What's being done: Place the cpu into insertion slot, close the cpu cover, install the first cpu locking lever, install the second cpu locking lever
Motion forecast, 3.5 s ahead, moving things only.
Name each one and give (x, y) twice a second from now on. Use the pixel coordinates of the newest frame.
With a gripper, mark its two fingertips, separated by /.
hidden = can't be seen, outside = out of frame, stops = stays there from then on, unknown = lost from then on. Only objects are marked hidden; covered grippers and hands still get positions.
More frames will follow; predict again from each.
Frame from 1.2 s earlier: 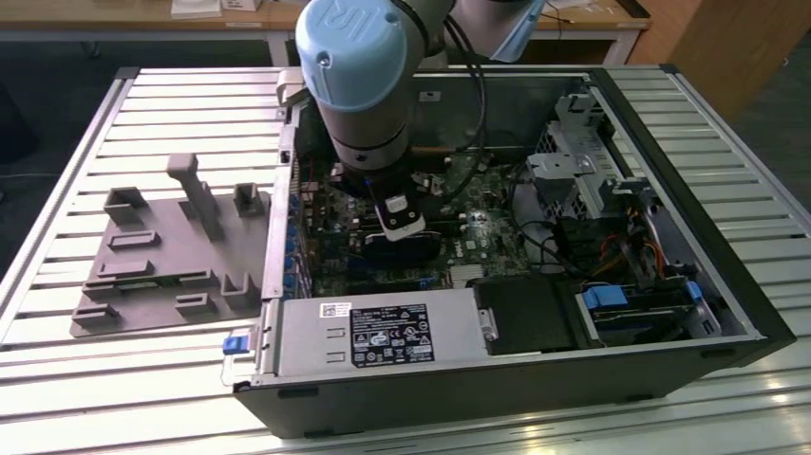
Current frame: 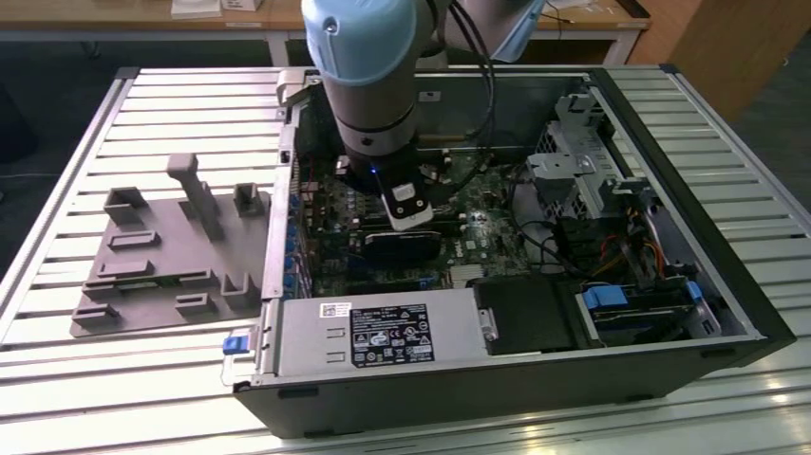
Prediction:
gripper: (393, 210)/(393, 210) (403, 209)/(403, 209) (410, 208)/(410, 208) (412, 204)/(412, 204) (413, 199)/(413, 199) (413, 196)/(413, 196) stops

